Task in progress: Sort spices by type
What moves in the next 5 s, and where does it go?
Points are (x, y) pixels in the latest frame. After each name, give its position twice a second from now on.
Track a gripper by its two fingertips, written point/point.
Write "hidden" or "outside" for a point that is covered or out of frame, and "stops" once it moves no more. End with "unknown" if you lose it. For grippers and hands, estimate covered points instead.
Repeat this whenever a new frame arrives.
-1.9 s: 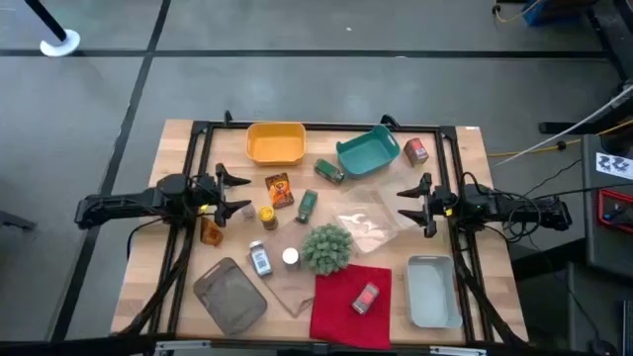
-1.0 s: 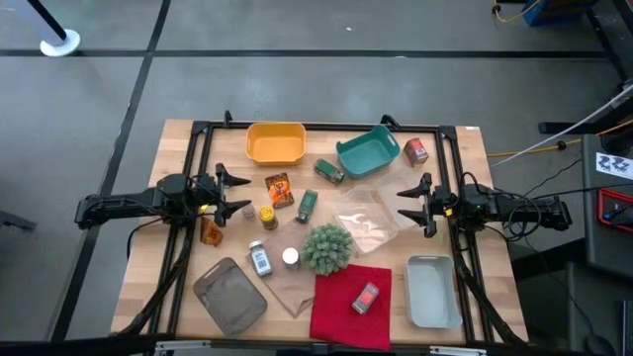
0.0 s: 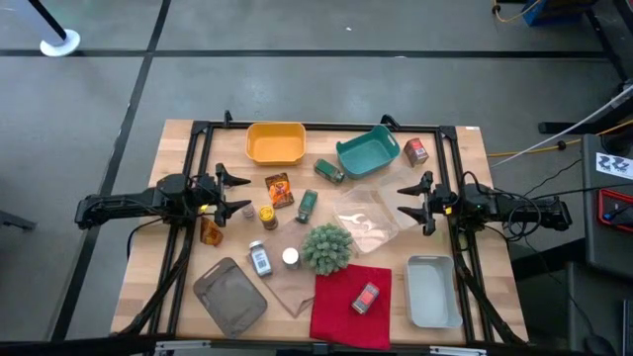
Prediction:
red-lidded spice jar: (416, 151) (416, 151) (416, 151) (416, 151) (416, 151) (416, 151) (416, 151) (416, 151) (416, 151) (416, 150) (416, 138)
robot's right gripper: (397, 208)/(397, 193) (402, 179)/(409, 167) (412, 164)/(419, 155) (423, 138)/(437, 132) (417, 136)/(431, 132) (413, 143)/(426, 139) (412, 148)/(424, 144) (411, 153)/(424, 149) (413, 154)/(422, 150) (414, 154)/(422, 151) (415, 138)/(424, 134)

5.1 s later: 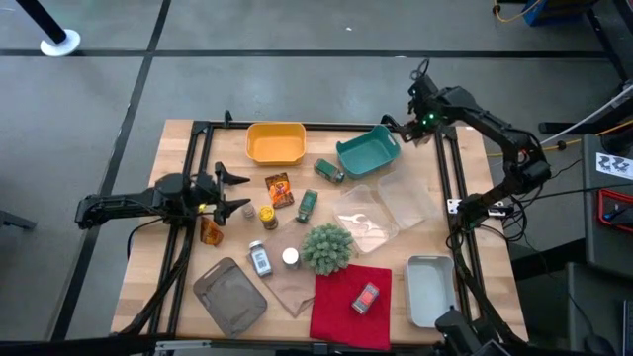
red-lidded spice jar: (415, 134) (404, 135) (383, 135) (362, 135) (341, 149) (333, 164) (331, 166) (330, 168) (328, 167) stops
robot's left gripper: (250, 181)/(251, 199) (247, 175)/(248, 194) (246, 172)/(247, 190) (259, 170)/(260, 186) (286, 156)/(290, 174) (315, 156)/(319, 175) (319, 159)/(322, 178) stops
robot's right gripper: (416, 134)/(425, 130) (403, 135)/(411, 133) (394, 139)/(401, 138) (363, 138)/(368, 133) (343, 158)/(343, 148) (338, 171)/(338, 160) (337, 172)/(336, 161) (336, 175)/(335, 164) (332, 174)/(331, 162) stops

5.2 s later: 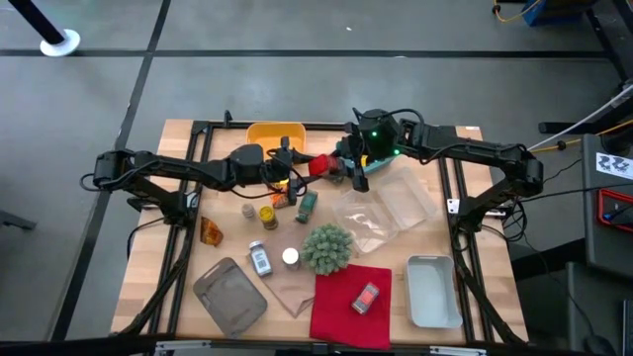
red-lidded spice jar: (325, 166) (334, 172) (343, 180) (350, 193) (354, 202) (353, 205) (352, 208) stops
robot's left gripper: (319, 161)/(322, 175) (319, 161)/(322, 174) (341, 173)/(342, 186) (353, 186)/(354, 199) (352, 195)/(353, 207) (353, 198)/(353, 211) (354, 200)/(354, 214) (356, 196)/(355, 211) (342, 183)/(340, 199) (329, 185)/(328, 201) (332, 200)/(330, 216)
robot's right gripper: (330, 174)/(329, 160) (340, 167)/(341, 148) (362, 146)/(366, 126) (377, 145)/(381, 125) (376, 155)/(378, 136) (374, 161)/(376, 142) (374, 161)/(376, 142) (376, 162)/(377, 143) (374, 190)/(372, 173) (372, 243)/(368, 224) (377, 286)/(368, 267)

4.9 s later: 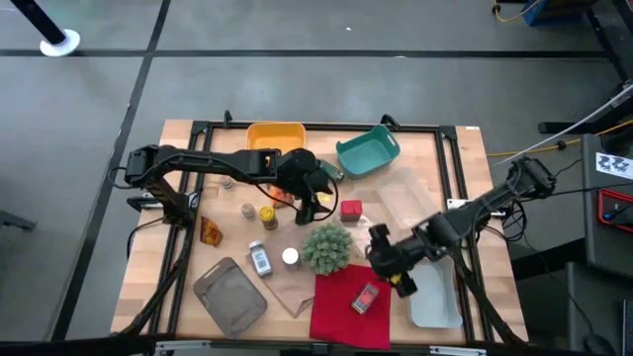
red-lidded spice jar: (365, 298) (365, 298) (365, 298) (365, 298) (365, 298) (366, 290) (368, 283) hidden hidden hidden hidden
robot's left gripper: (332, 196)/(330, 212) (340, 226)/(335, 244) (339, 233)/(333, 252) (339, 233)/(333, 252) (339, 233)/(333, 252) (339, 233)/(333, 252) (338, 233)/(333, 252) (342, 221)/(341, 239) (357, 216)/(359, 233) (350, 215)/(353, 233) (349, 214)/(353, 231)
robot's right gripper: (376, 279)/(367, 260) (380, 292)/(371, 272) (376, 296)/(367, 278) (376, 299)/(367, 282) (375, 297)/(368, 284) (378, 294)/(371, 280) (387, 260)/(382, 246) (384, 233)/(382, 218) (380, 227)/(379, 212) (378, 225)/(378, 210) (371, 226)/(371, 210)

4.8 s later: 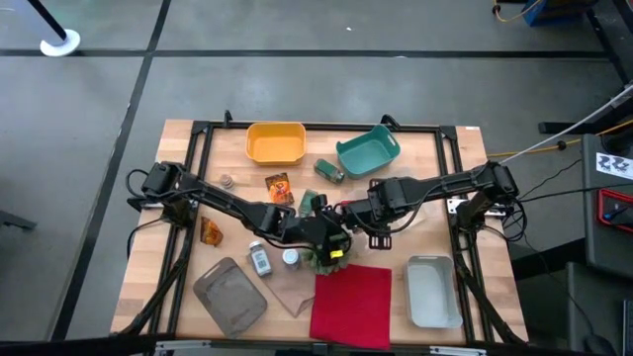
red-lidded spice jar: hidden hidden hidden hidden hidden hidden (349, 212) (352, 211) (339, 204) (325, 206) (321, 216)
robot's left gripper: (347, 216)/(351, 233) (348, 213)/(352, 230) (346, 212)/(350, 229) (344, 213)/(348, 230) (343, 208)/(348, 224) (344, 211)/(347, 224) (346, 208)/(349, 222) (351, 206)/(354, 220) (341, 190)/(344, 206) (322, 210)/(321, 224) (325, 216)/(324, 231)
robot's right gripper: (374, 225)/(375, 210) (367, 227)/(368, 212) (363, 228)/(364, 213) (362, 227)/(362, 212) (357, 224)/(357, 209) (357, 225)/(357, 209) (366, 223)/(366, 206) (388, 195)/(390, 177) (382, 207)/(383, 190) (357, 214)/(358, 196) (338, 217)/(339, 200)

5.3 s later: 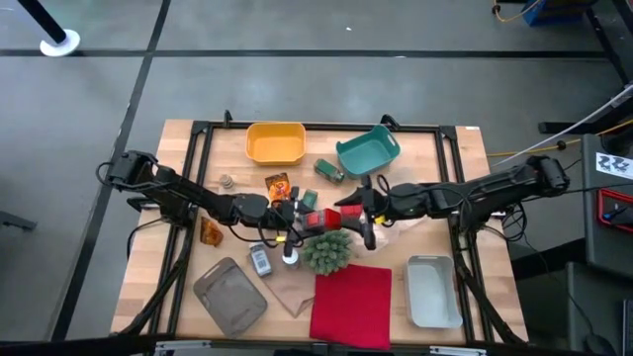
red-lidded spice jar: (321, 220) (321, 220) (320, 220) (318, 219) (315, 219) (315, 221) (326, 221) (349, 219) (371, 219) (369, 223) (367, 226)
robot's right gripper: (335, 224)/(335, 206) (334, 233)/(332, 216) (334, 233)/(332, 216) (329, 231)/(329, 214) (327, 233)/(327, 217) (327, 234)/(327, 218) (334, 233)/(334, 218) (361, 226)/(360, 211) (383, 227)/(384, 212) (378, 234)/(379, 219) (373, 235)/(374, 221)

